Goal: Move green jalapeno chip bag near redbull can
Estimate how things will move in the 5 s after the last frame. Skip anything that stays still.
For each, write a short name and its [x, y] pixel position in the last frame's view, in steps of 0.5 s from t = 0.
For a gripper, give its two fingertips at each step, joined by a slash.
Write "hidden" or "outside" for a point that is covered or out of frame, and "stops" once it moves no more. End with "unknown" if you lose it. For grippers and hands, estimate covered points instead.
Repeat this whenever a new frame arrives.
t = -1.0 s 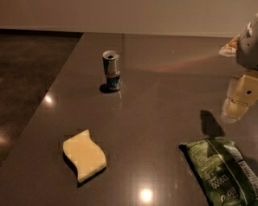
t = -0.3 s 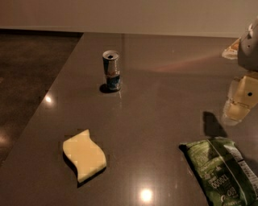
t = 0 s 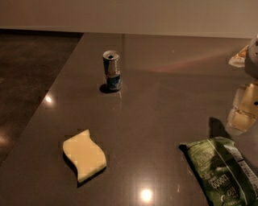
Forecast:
green jalapeno chip bag: [224, 178] [224, 178] [224, 178] [224, 178] [225, 178] [225, 171] [224, 156] [206, 134] [189, 112] [171, 105] [159, 100]
robot gripper: [233, 132]/[230, 63] [234, 153]/[235, 82] [230, 176]/[235, 104] [224, 184]/[229, 119] [218, 192]/[223, 135] [216, 173]/[217, 148] [214, 148]/[214, 139] [196, 127]/[196, 120] [177, 106]/[178, 100] [162, 99]/[163, 93] [152, 96]/[152, 90]

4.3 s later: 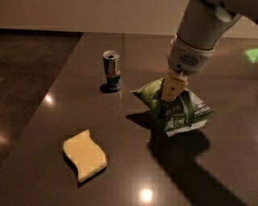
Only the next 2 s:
green jalapeno chip bag: [175, 106] [163, 102] [151, 97] [141, 94] [138, 93]
robot gripper: [166, 101]/[166, 95] [155, 97]/[156, 91] [144, 93]/[145, 87] [136, 90]/[137, 85] [133, 89]/[135, 84]

